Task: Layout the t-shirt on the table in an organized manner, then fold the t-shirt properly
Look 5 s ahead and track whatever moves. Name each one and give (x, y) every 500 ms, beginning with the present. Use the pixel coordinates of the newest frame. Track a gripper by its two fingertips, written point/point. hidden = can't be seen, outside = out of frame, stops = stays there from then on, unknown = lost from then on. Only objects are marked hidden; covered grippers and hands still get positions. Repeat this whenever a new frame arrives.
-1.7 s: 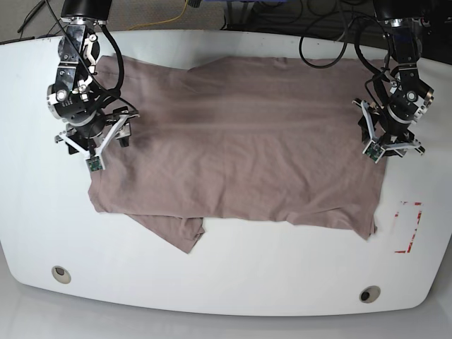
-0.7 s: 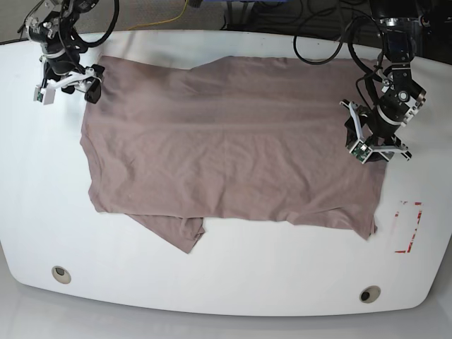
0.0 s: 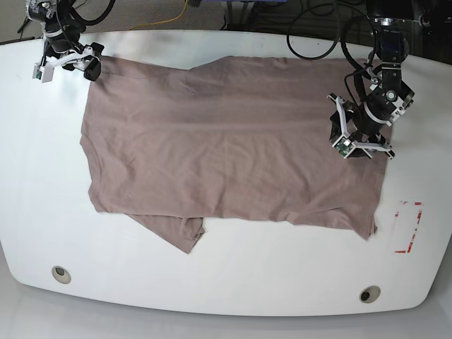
mauve t-shirt: (235, 144) (235, 144) (235, 144) (235, 144) (235, 144) (237, 146) (239, 148) (241, 150) (243, 152) (245, 154) (246, 155)
robot's left gripper: (346, 157)/(333, 145) (345, 156)/(332, 144) (346, 156)/(332, 143) (346, 156)/(333, 144) (346, 154)/(334, 141) (347, 152)/(334, 140) (348, 153)/(335, 140) (349, 152)/(336, 140) (352, 134)/(339, 121) (358, 125)/(346, 112) (359, 125)/(347, 112)
robot's right gripper: (92, 79)/(73, 70) (110, 75)/(92, 66) (113, 78)/(95, 70) (118, 77)/(109, 72) (111, 79)/(110, 79) (113, 84)/(113, 84) (107, 117)/(107, 117) (111, 139)/(110, 138) (110, 139)/(110, 139) (133, 174)/(132, 174) (161, 181)/(151, 176)

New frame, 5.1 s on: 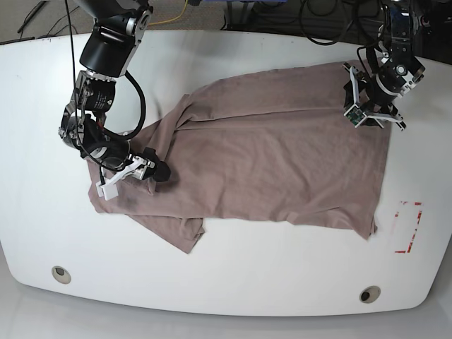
mauve t-shirt: (246, 155) (246, 155) (246, 155) (246, 155) (246, 155) (246, 155) (246, 154) (245, 153) (242, 150) (237, 146) (235, 143)
robot's left gripper: (359, 125)/(347, 112) (358, 126)/(346, 113) (357, 126)/(345, 113) (355, 126)/(343, 113) (353, 125)/(341, 112) (352, 125)/(340, 112) (353, 125)/(341, 112) (353, 125)/(340, 112) (347, 124)/(335, 111) stops
robot's right gripper: (165, 179)/(150, 173) (135, 171)/(110, 169) (133, 161)/(108, 159) (140, 152)/(117, 149) (140, 153)/(127, 150) (134, 152)/(131, 151) (133, 151)/(133, 151) (121, 133)/(121, 133) (100, 97)/(100, 97) (116, 57)/(115, 57) (129, 37)/(129, 37)

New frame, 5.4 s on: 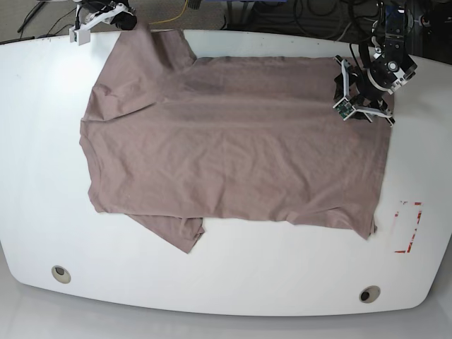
robot's left gripper: (348, 118)/(336, 105) (349, 119)/(338, 105) (349, 120)/(337, 107) (339, 126)/(327, 113) (370, 119)/(355, 108) (400, 116)/(384, 110) (416, 116)/(400, 111) (416, 115)/(399, 111) (416, 115)/(399, 111) (432, 99)/(416, 96) (426, 91)/(410, 88)
robot's right gripper: (130, 26)/(129, 26) (135, 17)/(134, 16) (113, 33)/(95, 24) (93, 82)/(72, 74) (114, 75)/(93, 68) (116, 63)/(95, 55) (119, 53)/(98, 45) (132, 54)/(111, 48) (150, 56)/(130, 51) (141, 46)/(141, 46) (142, 46)/(142, 46)

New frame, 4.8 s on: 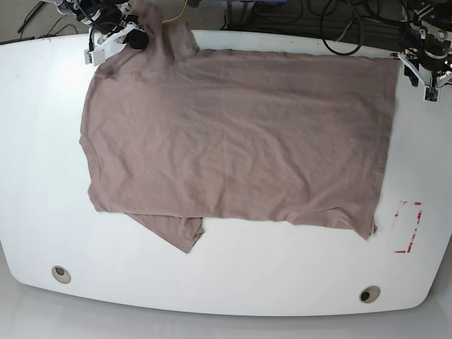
robot's left gripper: (432, 92)/(416, 88) (421, 82)/(405, 79) (424, 76)/(409, 74) (411, 77)/(395, 73) (405, 80)/(389, 76) (393, 78)/(392, 77) (393, 78)/(392, 78) (399, 83)/(395, 82) (427, 99)/(413, 98) (427, 110)/(412, 109) (402, 92)/(388, 91)

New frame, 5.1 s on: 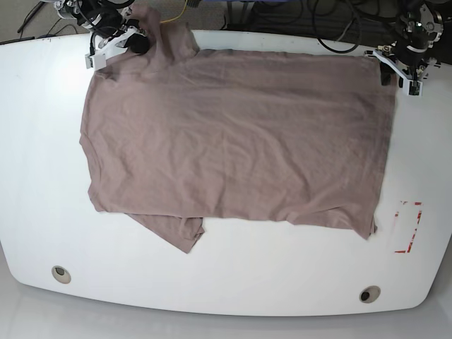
mauve t-shirt: (232, 137) (232, 137) (232, 137) (232, 137) (232, 137) (232, 137) (231, 138) (230, 140) (229, 144) (228, 149) (226, 163)
robot's left gripper: (401, 86)/(386, 84) (404, 76)/(388, 74) (408, 76)/(385, 72) (402, 73)/(380, 70) (392, 78)/(372, 75) (381, 77)/(380, 77) (383, 81)/(382, 81) (381, 110)/(380, 110) (374, 123)/(373, 123) (378, 139)/(376, 138) (375, 162)/(373, 162)
robot's right gripper: (143, 51)/(142, 51) (143, 51)/(142, 51) (143, 51)/(142, 51) (143, 51)/(142, 51) (143, 51)/(142, 51) (143, 51)/(142, 51) (143, 51)/(142, 51) (137, 71)/(136, 71) (135, 83)/(135, 83) (128, 106)/(127, 106) (121, 126)/(120, 126)

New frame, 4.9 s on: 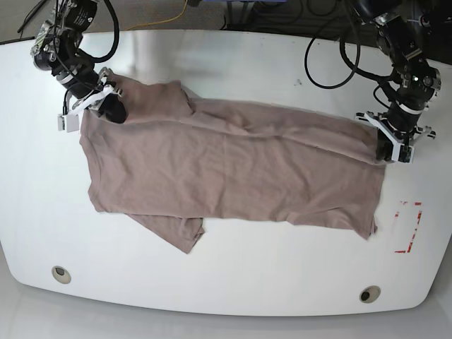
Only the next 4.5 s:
robot's left gripper: (379, 160)/(378, 160) (365, 168)/(364, 168) (364, 165)/(363, 164) (368, 162)/(367, 161) (363, 160)/(362, 159) (369, 160)/(365, 158) (382, 163)/(368, 158) (389, 183)/(374, 178) (390, 182)/(375, 178) (392, 176)/(377, 172)
robot's right gripper: (121, 123)/(121, 123) (117, 137)/(117, 137) (108, 149)/(108, 149) (111, 148)/(111, 148) (118, 150)/(118, 150) (120, 149)/(114, 146) (115, 149)/(98, 141) (96, 151)/(64, 148) (100, 129)/(67, 130) (101, 124)/(70, 123)

